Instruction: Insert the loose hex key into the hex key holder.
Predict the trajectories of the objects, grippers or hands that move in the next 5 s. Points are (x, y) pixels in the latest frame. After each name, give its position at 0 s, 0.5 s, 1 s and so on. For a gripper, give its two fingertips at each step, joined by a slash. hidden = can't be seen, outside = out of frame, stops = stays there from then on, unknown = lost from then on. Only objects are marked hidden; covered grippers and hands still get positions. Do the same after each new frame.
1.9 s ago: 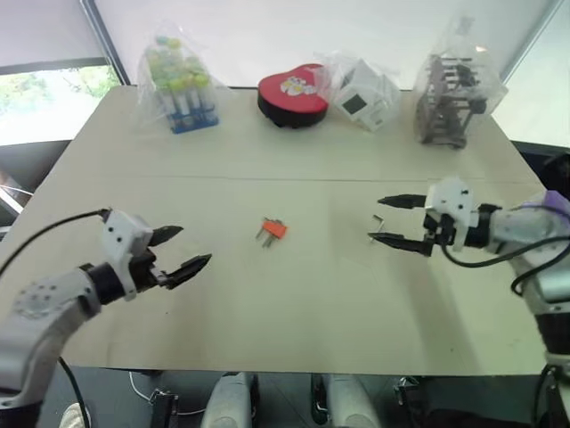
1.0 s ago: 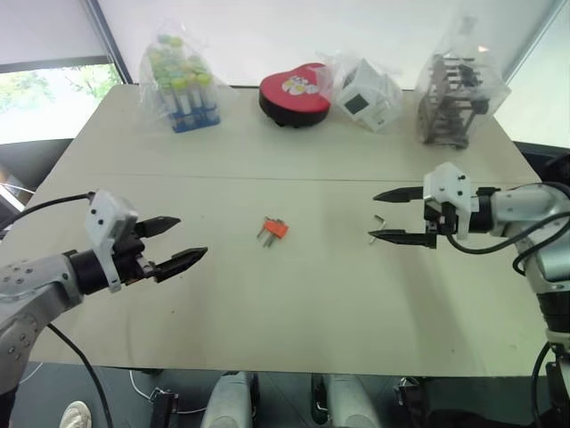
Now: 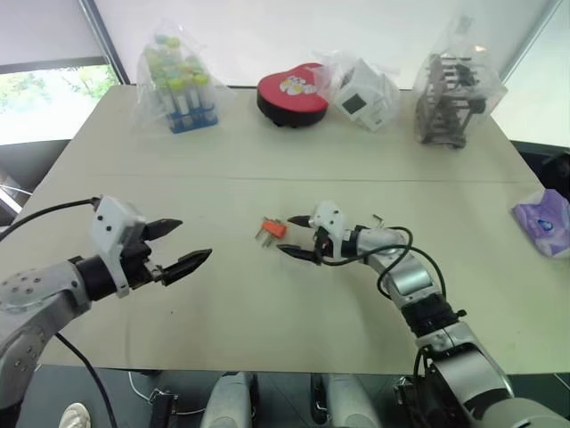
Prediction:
orange hex key holder: (273, 229) (272, 230) (271, 230) (275, 171) (265, 174) (261, 178) (265, 177) (266, 178) stops
silver hex key: (378, 228) (378, 228) (378, 228) (378, 228) (378, 228) (378, 228) (378, 228) (378, 228) (378, 228) (378, 228) (370, 212)
left gripper: (183, 222)/(212, 250) (183, 225)/(212, 253) (183, 228)/(212, 256) (218, 180)/(242, 207) (246, 160)/(264, 188) (249, 169)/(267, 183) (258, 177)/(270, 181) (261, 179)/(271, 182) stops
right gripper: (287, 219)/(276, 245) (282, 222)/(275, 241) (278, 224)/(273, 237) (284, 161)/(283, 180) (275, 163)/(274, 183) (271, 166)/(271, 187) (274, 165)/(275, 186) (295, 163)/(293, 205) (369, 193)/(343, 207) (391, 213)/(363, 219) (377, 200)/(370, 202)

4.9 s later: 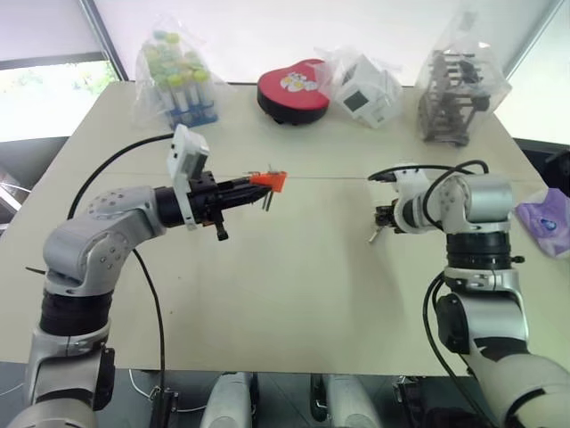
orange hex key holder: (268, 182) (270, 180) (269, 169) (266, 153) (269, 149) (272, 150) (275, 151) stops
silver hex key: (378, 228) (342, 148) (319, 108) (306, 95) (299, 96) (295, 100) (292, 105) (293, 108) stops
left gripper: (262, 183)/(272, 187) (264, 181)/(274, 185) (264, 171)/(273, 174) (262, 155)/(271, 158) (265, 151)/(274, 153) (268, 152)/(277, 155) (271, 153)/(280, 156) stops
right gripper: (384, 218)/(377, 219) (350, 128)/(344, 130) (329, 81)/(322, 85) (315, 63)/(309, 68) (307, 64)/(301, 71) (302, 69)/(297, 76) (298, 75)/(292, 82) (299, 78)/(294, 86) stops

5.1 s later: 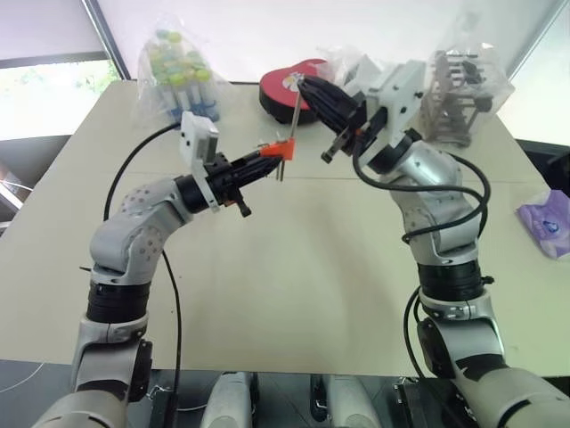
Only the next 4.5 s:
orange hex key holder: (278, 152) (278, 150) (278, 149) (279, 147) (286, 153) (319, 191) (326, 218) (327, 233) stops
silver hex key: (297, 107) (297, 107) (296, 112) (292, 132) (297, 157) (328, 195) (335, 223) (337, 235) stops
left gripper: (273, 154)/(282, 157) (273, 152)/(282, 154) (274, 151)/(283, 154) (275, 149)/(284, 151) (282, 155)/(291, 157) (316, 192)/(322, 192) (323, 219)/(328, 218) (324, 230)/(340, 223) (295, 220)/(320, 225) (256, 195)/(277, 223)
right gripper: (303, 76)/(297, 83) (303, 76)/(297, 83) (302, 79)/(296, 89) (310, 105)/(295, 124) (345, 165)/(325, 190) (353, 171)/(331, 194) (376, 185)/(354, 208) (381, 185)/(359, 208) (376, 177)/(356, 202) (379, 192)/(365, 221)

